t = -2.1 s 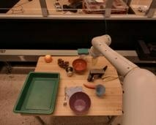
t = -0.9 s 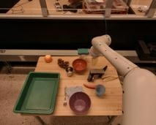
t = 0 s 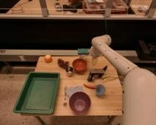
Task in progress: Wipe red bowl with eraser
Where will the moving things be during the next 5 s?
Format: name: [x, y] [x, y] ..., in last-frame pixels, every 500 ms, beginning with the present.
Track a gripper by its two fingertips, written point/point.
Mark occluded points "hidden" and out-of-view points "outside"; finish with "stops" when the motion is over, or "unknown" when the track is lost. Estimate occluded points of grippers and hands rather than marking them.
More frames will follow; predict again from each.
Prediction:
grey and black eraser: [97, 72] [97, 72] [97, 72] [97, 72] [97, 72] [97, 72] [97, 72] [97, 72] [95, 65] [86, 59] [84, 57]
robot's right gripper: [93, 64]/[89, 52] [96, 63]/[92, 51] [100, 70]/[96, 57] [101, 73]/[97, 61] [100, 75]/[96, 63] [99, 77]/[96, 65] [98, 75]/[96, 68] [97, 71]/[97, 70] [95, 63]/[95, 62] [85, 55]/[84, 55] [85, 55]/[85, 54]

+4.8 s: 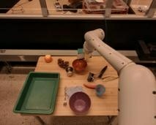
grey and black eraser: [84, 57] [84, 59] [81, 61] [79, 62] [79, 64] [83, 65] [85, 62] [80, 62] [79, 62] [82, 63] [84, 64]
robot's right gripper: [84, 54]/[84, 53] [84, 57]/[84, 56] [82, 60]/[81, 59] [78, 60]/[78, 59] [78, 63]/[78, 62] [83, 63]/[82, 63] [86, 60]/[85, 59] [80, 59]/[80, 58] [77, 61]/[77, 60] [80, 64]/[80, 63] [85, 61]/[84, 61]

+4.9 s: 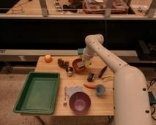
grey and black eraser: [84, 64] [81, 62] [78, 60] [80, 61] [84, 63] [85, 61] [80, 61] [76, 62] [81, 63] [85, 62] [79, 60]
robot's right gripper: [84, 62]/[84, 62] [82, 59]/[82, 58] [78, 58]/[78, 57] [77, 60]/[76, 59] [83, 62]/[82, 62] [85, 60]/[85, 59] [78, 59]/[78, 58] [75, 60]/[75, 60] [82, 63]/[81, 62] [86, 60]/[86, 59] [79, 59]/[79, 58]

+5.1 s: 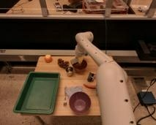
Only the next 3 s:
grey and black eraser: [77, 60] [74, 62] [80, 63] [84, 62] [80, 61] [78, 61] [78, 63]
robot's right gripper: [78, 59]/[77, 58] [74, 60]/[74, 60] [81, 62]/[80, 62] [84, 61]/[84, 60] [81, 59]/[81, 58] [78, 59]/[77, 58] [79, 62]/[78, 62]

